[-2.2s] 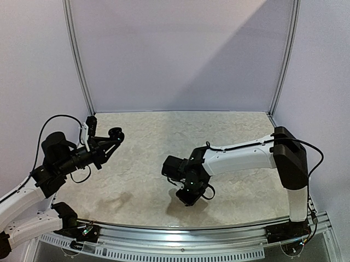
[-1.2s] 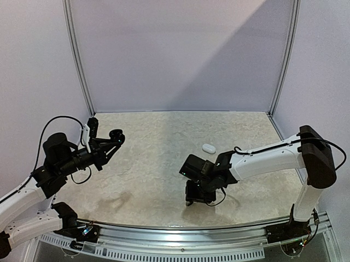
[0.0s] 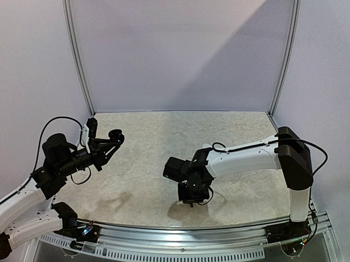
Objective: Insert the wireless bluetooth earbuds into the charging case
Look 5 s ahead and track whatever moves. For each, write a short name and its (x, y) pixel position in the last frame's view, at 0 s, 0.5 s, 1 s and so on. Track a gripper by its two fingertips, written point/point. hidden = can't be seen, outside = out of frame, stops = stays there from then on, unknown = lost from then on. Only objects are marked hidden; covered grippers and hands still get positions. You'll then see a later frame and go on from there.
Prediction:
round black charging case: (116, 136) (116, 136) (116, 136) (113, 131) (109, 125) (106, 119) hidden hidden hidden hidden hidden
robot's left gripper: (116, 141)/(119, 144) (116, 141)/(118, 144) (116, 141)/(118, 144) (116, 141)/(118, 144) (114, 134)/(117, 137) (108, 123)/(111, 127) (105, 119)/(109, 123) stops
robot's right gripper: (188, 201)/(193, 201) (186, 202)/(191, 201) (187, 202)/(190, 202) (183, 186)/(186, 186) (136, 123)/(139, 121) (99, 108)/(102, 105) (94, 114)/(96, 111) (93, 113)/(95, 110) (96, 113)/(99, 110) (98, 113)/(100, 110) (99, 112)/(102, 109)

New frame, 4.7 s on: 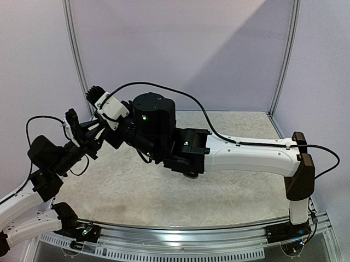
robot's left gripper: (106, 119)/(109, 122) (106, 119)/(110, 122) (107, 119)/(111, 122) (108, 119)/(111, 123) (108, 119)/(111, 123) (108, 120)/(112, 123) (108, 120)/(112, 123) (109, 120)/(112, 124) (110, 121)/(114, 125) stops
robot's right gripper: (98, 112)/(101, 109) (99, 113)/(102, 110) (101, 113)/(103, 111) (103, 113)/(106, 111) (104, 114)/(107, 112) (104, 114)/(107, 112) (103, 116)/(107, 112) (104, 118)/(108, 115) (104, 119)/(109, 115) (104, 119)/(111, 114) (103, 120)/(113, 112)

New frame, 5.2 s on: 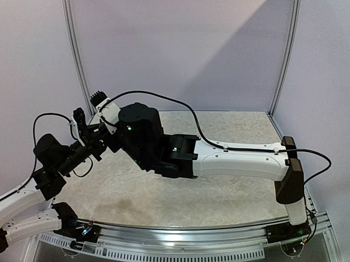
round black charging case: hidden hidden hidden (126, 142) (130, 147) (130, 148) (130, 150) (130, 153) (146, 158) (181, 168) (215, 178)
robot's left gripper: (112, 123)/(115, 126) (112, 124)/(115, 127) (118, 131)/(120, 135) (127, 145)/(128, 151) (130, 150)/(131, 156) (129, 147)/(130, 152) (131, 153)/(131, 158) (131, 154)/(130, 159) (132, 145)/(130, 164) (122, 138)/(133, 153) (120, 139)/(132, 154)
robot's right gripper: (102, 120)/(113, 111) (99, 122)/(112, 110) (104, 99)/(121, 86) (123, 124)/(134, 114) (124, 148)/(130, 140) (124, 166)/(131, 155) (138, 159)/(148, 145) (131, 158)/(136, 150) (132, 157)/(135, 153) (199, 167)/(203, 167) (216, 179)/(222, 182)

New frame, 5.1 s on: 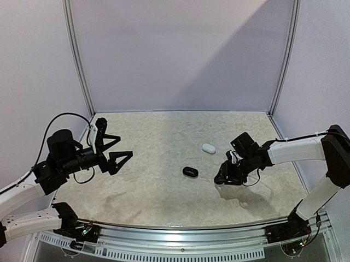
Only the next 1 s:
robot's left gripper: (119, 138)/(132, 153) (103, 135)/(120, 143) (74, 144)/(95, 144)
robot's right gripper: (215, 179)/(225, 182) (233, 143)/(254, 147) (286, 145)/(305, 152)

